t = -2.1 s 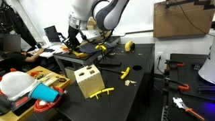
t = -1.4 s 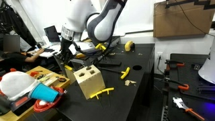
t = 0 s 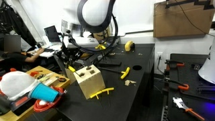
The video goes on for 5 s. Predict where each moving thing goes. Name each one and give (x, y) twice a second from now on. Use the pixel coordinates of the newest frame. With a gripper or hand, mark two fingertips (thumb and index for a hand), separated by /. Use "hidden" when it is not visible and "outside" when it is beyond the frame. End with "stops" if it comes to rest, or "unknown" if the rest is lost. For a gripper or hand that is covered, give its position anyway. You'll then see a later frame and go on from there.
yellow T-handle hex key: (73, 71) (78, 63) (82, 60) (82, 62) (81, 66) (79, 69) (80, 70) (82, 66) (84, 63) (83, 62) (81, 64)
gripper: (70, 67)/(67, 67) (74, 60)/(71, 60) (78, 54)/(76, 55) (79, 61)/(77, 61) (78, 62)/(75, 62) (75, 66)/(72, 66) (77, 67)/(74, 67) (80, 62)/(77, 63) (81, 59)/(78, 60) (78, 58)/(75, 59) (77, 60)/(75, 61)

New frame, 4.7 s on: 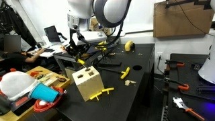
yellow T-handle hex key: (83, 63) (80, 64) (79, 69) (79, 69) (79, 69) (81, 68) (83, 66) (85, 65) (83, 65) (78, 67) (76, 70)
human hand on the right: (42, 49)/(44, 49) (41, 49)/(44, 49) (42, 49)/(45, 48) (45, 50)/(49, 49) (49, 50)/(52, 50) (49, 50)/(52, 50) (49, 50)/(52, 50) (49, 50)/(52, 50) (46, 49)/(50, 49) (43, 49)/(47, 49) (43, 49)/(46, 48)
gripper: (79, 60)/(76, 60) (75, 61)/(73, 62) (75, 65)/(72, 66) (75, 66)/(72, 66) (75, 66)/(72, 67) (77, 66)/(74, 66) (77, 63)/(74, 64) (81, 62)/(78, 63) (80, 63)/(77, 64) (72, 62)/(69, 63) (71, 68)/(68, 69)

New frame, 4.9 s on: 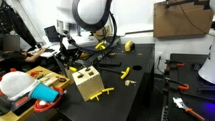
yellow T-handle hex key: (75, 70) (78, 70) (81, 71) (85, 70) (89, 72) (91, 74) stops
gripper: (70, 67)/(68, 68) (73, 69)/(70, 70) (77, 68)/(74, 69) (79, 68)/(77, 69) (86, 69)/(79, 73) (85, 71)/(73, 79) (88, 56)/(75, 64) (92, 44)/(79, 51) (96, 42)/(83, 50) (97, 39)/(84, 46) (97, 38)/(84, 41)

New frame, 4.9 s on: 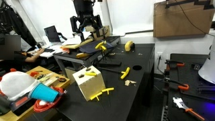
human hand on the right: (42, 49)/(44, 49) (42, 49)/(45, 49) (42, 48)/(45, 48) (42, 49)/(45, 48) (44, 48)/(48, 48) (49, 50)/(54, 50) (49, 50)/(53, 50) (47, 50)/(51, 49) (42, 49)/(45, 49) stops
gripper: (98, 38)/(83, 41) (96, 40)/(84, 44) (90, 43)/(80, 46) (91, 44)/(81, 48) (95, 53)/(85, 58) (94, 58)/(84, 63) (92, 59)/(82, 66) (91, 62)/(81, 69) (93, 66)/(84, 74) (94, 67)/(85, 76) (93, 68)/(84, 77)

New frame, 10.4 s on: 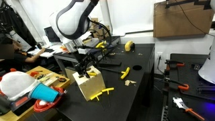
yellow T-handle hex key: (91, 74) (91, 74) (93, 72) (93, 72) (94, 70) (93, 66) (92, 63) (93, 58) (97, 51) (102, 49) (107, 50)
gripper: (96, 68)/(89, 77) (95, 69)/(90, 77) (93, 72)/(91, 75) (93, 72)/(92, 74) (93, 70)/(91, 72) (92, 66)/(90, 67) (90, 63)/(88, 64) (91, 57)/(89, 58) (96, 49)/(93, 49) (102, 48)/(99, 48) (107, 49)/(105, 49)

